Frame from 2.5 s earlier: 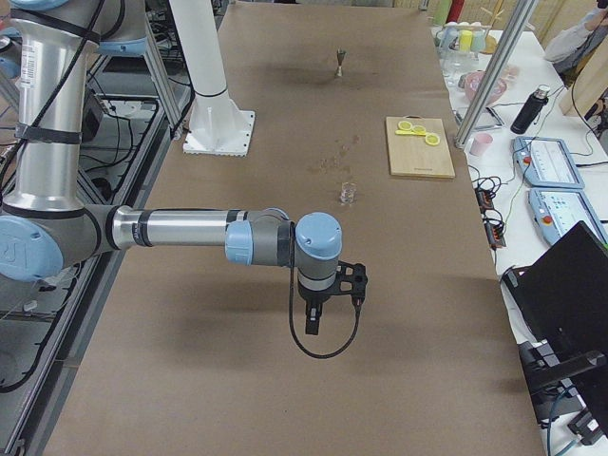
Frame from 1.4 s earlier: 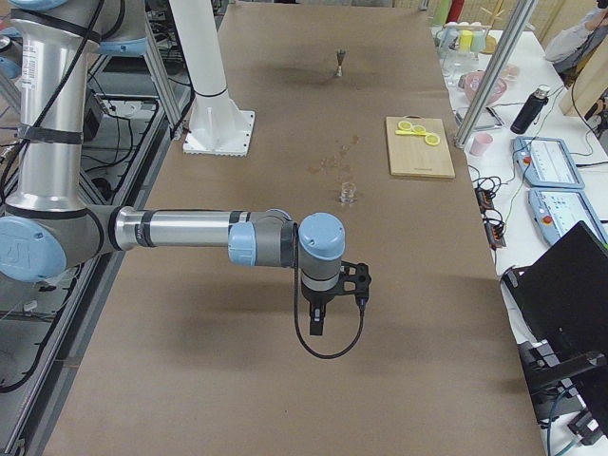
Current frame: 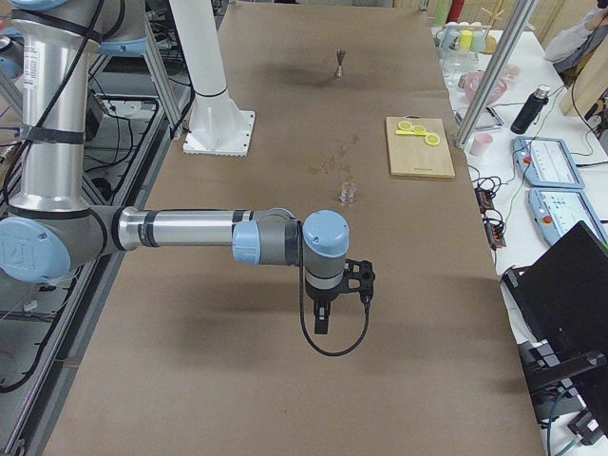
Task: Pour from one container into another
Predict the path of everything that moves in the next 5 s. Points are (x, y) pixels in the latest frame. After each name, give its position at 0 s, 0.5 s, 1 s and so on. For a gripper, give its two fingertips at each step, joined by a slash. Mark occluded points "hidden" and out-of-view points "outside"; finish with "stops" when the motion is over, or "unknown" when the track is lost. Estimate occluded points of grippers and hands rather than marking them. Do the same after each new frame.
robot's left gripper: outside outside outside outside outside outside outside outside outside/(334, 7) (324, 8)/(327, 15) (319, 21)/(323, 27)
robot's right gripper: (323, 294)/(322, 327) (327, 291)/(328, 325) (339, 274)/(342, 307) (349, 255)/(357, 285) (351, 241)/(364, 269) (348, 238)/(366, 263) (348, 228)/(369, 251) (343, 214)/(368, 231) (330, 202)/(357, 214) (323, 203)/(350, 211) (334, 201)/(361, 208)

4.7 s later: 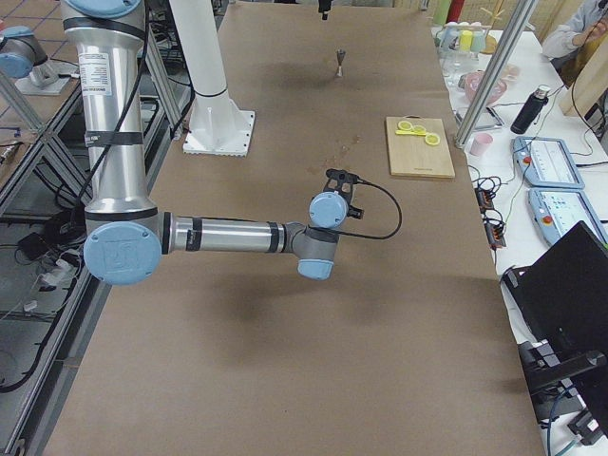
robot's left gripper: (320, 13)/(324, 20) (317, 28)/(320, 35) (310, 39)/(313, 46) (313, 39)/(314, 47) (323, 42)/(323, 50) (328, 43)/(328, 51) (335, 47)/(335, 53) (333, 50)/(334, 58) (337, 55)/(337, 64) stops
robot's right gripper: (327, 203)/(354, 210) (338, 201)/(365, 207) (345, 190)/(372, 196) (342, 189)/(369, 193) (338, 191)/(365, 195) (333, 198)/(360, 200) (329, 202)/(355, 202) (329, 203)/(354, 203) (334, 204)/(358, 205) (337, 205)/(360, 205) (339, 204)/(363, 204)

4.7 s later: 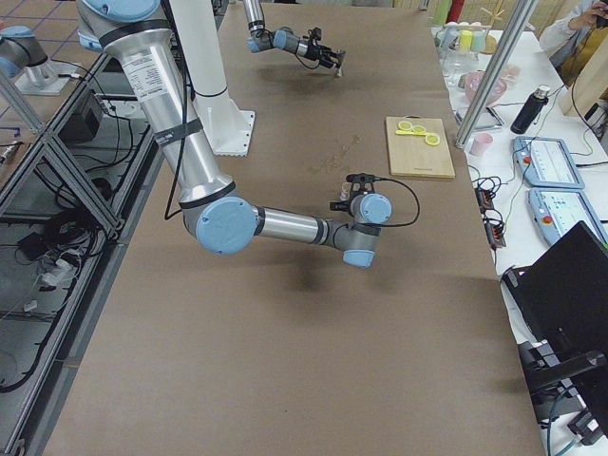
metal jigger: (340, 63) (340, 63) (340, 63) (340, 62) (340, 58) (337, 67) (332, 87) (330, 97) stops
robot's left gripper: (339, 57)/(340, 66) (340, 59)/(341, 67) (342, 61)/(343, 66) (343, 62)/(343, 64) (344, 56)/(344, 59) (343, 66)/(343, 68) (338, 90)/(336, 92) (333, 102)/(331, 105) stops

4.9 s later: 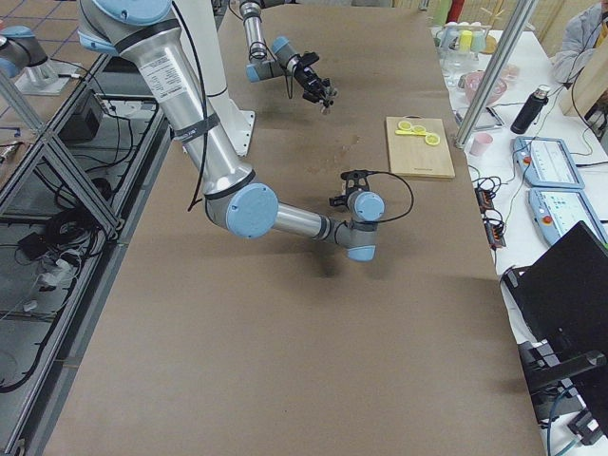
metal jigger: (329, 101) (330, 100) (332, 100) (334, 111) (334, 112) (334, 111) (334, 107) stops
robot's left gripper: (333, 103)/(329, 106) (332, 100)/(328, 103) (337, 102)/(333, 104) (340, 113)/(336, 115) (340, 114)/(336, 117) (340, 114)/(336, 116) (340, 110)/(336, 112) stops
robot's right gripper: (338, 198)/(361, 195) (339, 195)/(361, 192) (338, 195)/(359, 192) (338, 196)/(357, 194) (338, 196)/(357, 195) (338, 196)/(356, 195) (338, 196)/(355, 195) (340, 196)/(353, 196) (340, 195)/(353, 194) (348, 187)/(361, 187) (361, 172)/(374, 172)

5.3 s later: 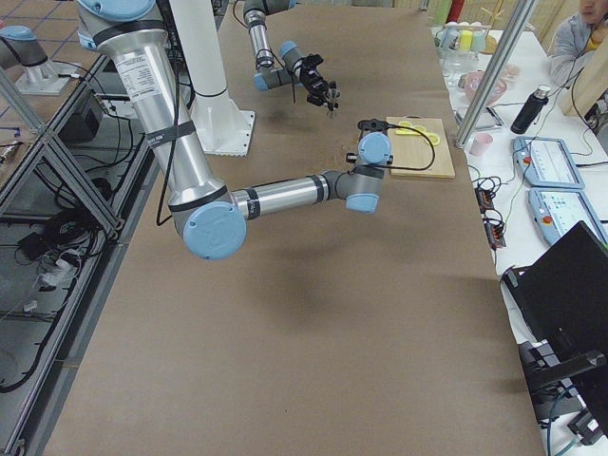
small clear glass cup: hidden hidden hidden (349, 123) (348, 120) (347, 116) (346, 110) (345, 103) stops
robot's right gripper: (361, 163)/(375, 164) (359, 144)/(373, 144) (349, 134)/(362, 133) (344, 127)/(357, 127) (343, 125)/(357, 125) (341, 122)/(355, 123) (341, 116)/(354, 118) (339, 107)/(352, 109) (334, 104)/(347, 107) stops

